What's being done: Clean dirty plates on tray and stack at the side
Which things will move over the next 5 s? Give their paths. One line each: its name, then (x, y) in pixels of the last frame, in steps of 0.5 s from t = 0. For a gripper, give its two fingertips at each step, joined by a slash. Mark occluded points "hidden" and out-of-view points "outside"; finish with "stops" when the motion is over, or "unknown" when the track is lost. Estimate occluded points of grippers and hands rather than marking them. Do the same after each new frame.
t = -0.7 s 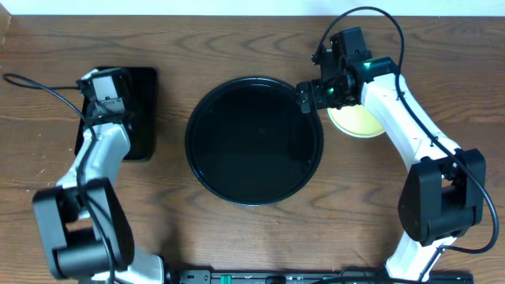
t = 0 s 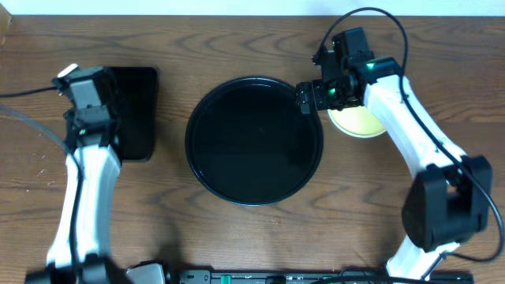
robot's left gripper: (85, 113)/(109, 95) (106, 121)/(132, 100) stops
robot's right gripper: (295, 102)/(328, 99) (337, 116)/(382, 109) (356, 168)/(403, 160) (359, 176)/(407, 169) (367, 160)/(414, 155) (365, 172)/(408, 168) (362, 162)/(404, 158) stops

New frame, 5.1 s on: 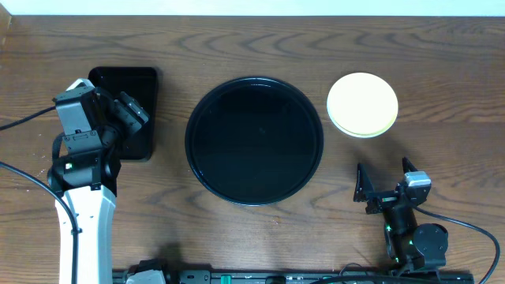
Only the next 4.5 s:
robot's left gripper: (109, 122)/(135, 100) (116, 147)/(143, 126) (144, 168)/(173, 157) (147, 177)/(176, 167) (150, 173)/(179, 166) (146, 170)/(177, 164) (139, 164)/(173, 160) stops

